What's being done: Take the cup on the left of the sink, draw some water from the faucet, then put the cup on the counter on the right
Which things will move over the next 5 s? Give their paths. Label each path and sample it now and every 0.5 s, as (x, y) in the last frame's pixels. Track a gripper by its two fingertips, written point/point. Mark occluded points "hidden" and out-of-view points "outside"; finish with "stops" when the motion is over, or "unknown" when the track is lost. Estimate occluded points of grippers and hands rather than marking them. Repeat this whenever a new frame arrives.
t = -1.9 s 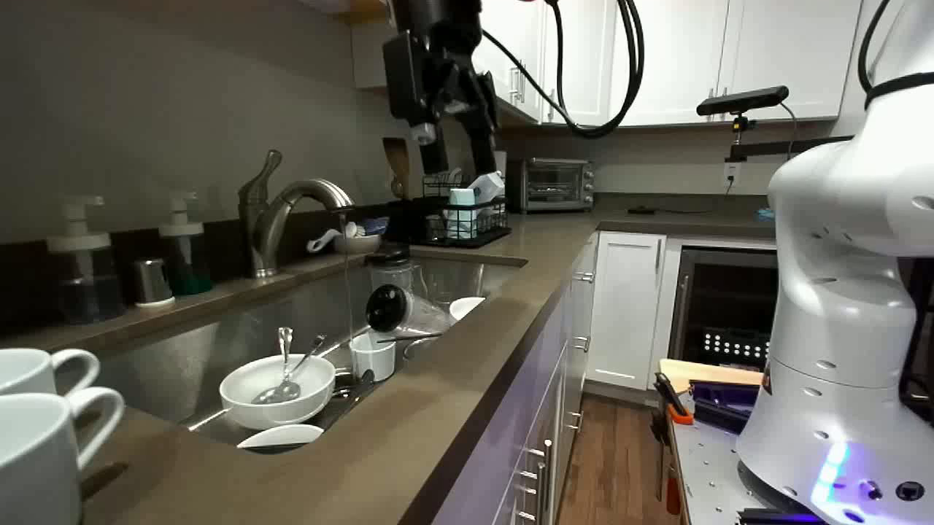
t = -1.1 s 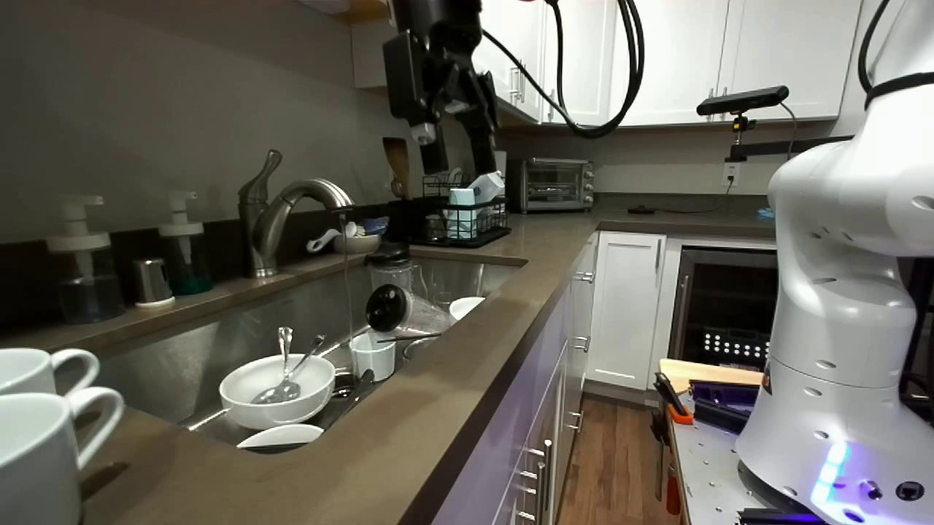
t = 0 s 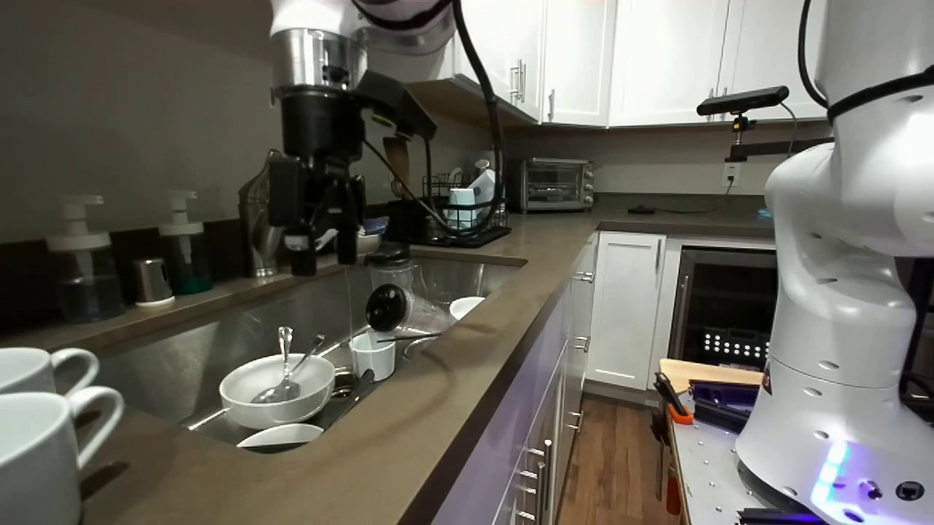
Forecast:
gripper: (349, 264)/(309, 276) (261, 275)/(233, 289) (205, 293)/(190, 308) (177, 308)/(179, 325) (138, 346)/(177, 365) (71, 365)/(126, 382) (38, 363)/(100, 379) (39, 366)/(102, 382) (36, 369)/(100, 386) (53, 381)/(117, 396) (66, 392)/(98, 400)

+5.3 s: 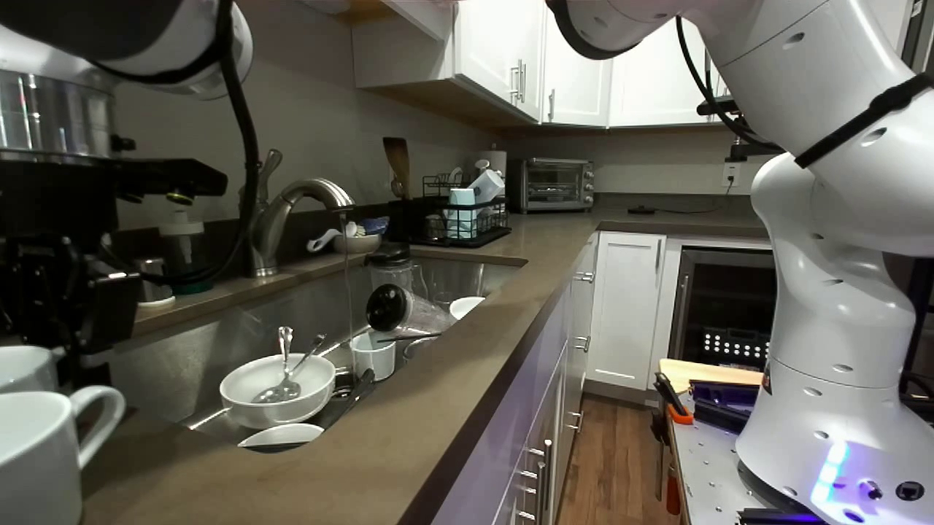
white cup with handle: (17, 392) (17, 392) (15, 393) (13, 394) (36, 382) (105, 346) (175, 311) (259, 287) (337, 286) (354, 284) (345, 284)
gripper: (63, 385)/(94, 393) (37, 363)/(100, 378) (39, 379)/(84, 389) (58, 388)/(71, 391) (102, 363)/(114, 365) (157, 305)/(166, 307) (221, 284)/(227, 287) (324, 279)/(328, 282) (385, 284)/(387, 287) (392, 286)/(391, 289) (379, 285)/(377, 289)

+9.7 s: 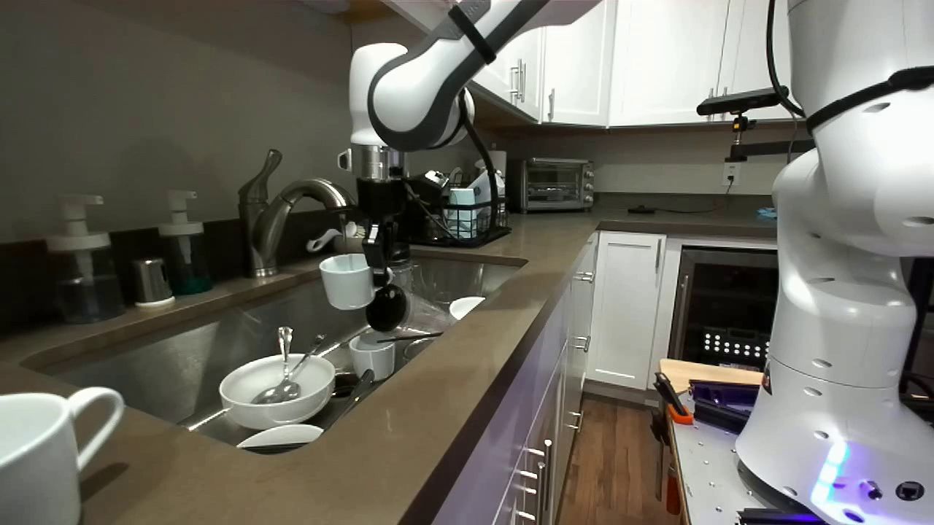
white cup with handle: (350, 280) (350, 280) (351, 281) (357, 289) (375, 286) (398, 261) (424, 244) (442, 235) (460, 233) (478, 232) (494, 231)
gripper: (383, 283)/(381, 286) (383, 283)/(381, 286) (383, 283)/(381, 286) (390, 289)/(388, 293) (407, 286)/(404, 289) (424, 262)/(421, 264) (447, 247)/(443, 249) (461, 238)/(456, 240) (475, 236)/(470, 238) (492, 235)/(486, 237) (507, 237)/(501, 238)

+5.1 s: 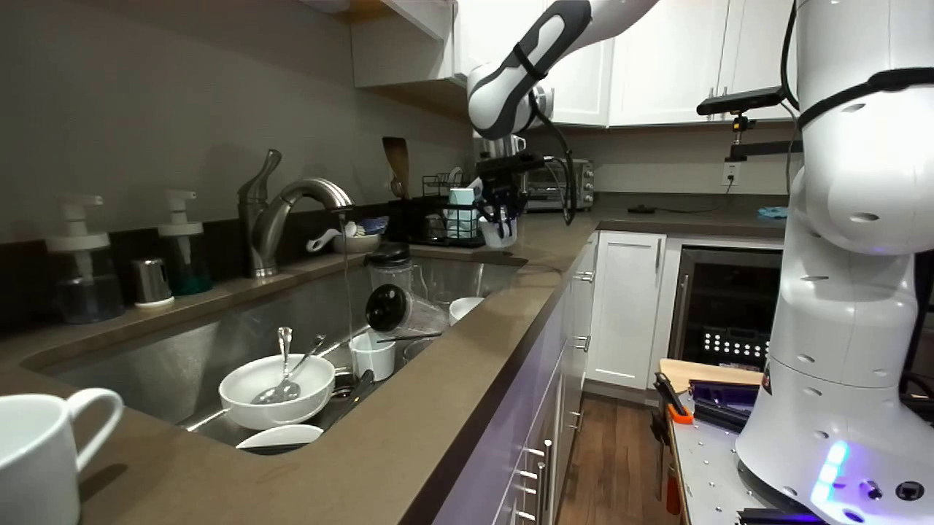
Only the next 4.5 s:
white cup with handle: (498, 230) (495, 226) (502, 227) (506, 229) (509, 232) (513, 235) stops
gripper: (509, 236)/(503, 237) (502, 232)/(495, 233) (506, 233)/(500, 234) (515, 237)/(509, 237) (517, 242)/(511, 242) (514, 240)/(508, 240) (520, 239)/(514, 238) (528, 232)/(512, 232) (527, 219)/(497, 218) (502, 206)/(468, 203)

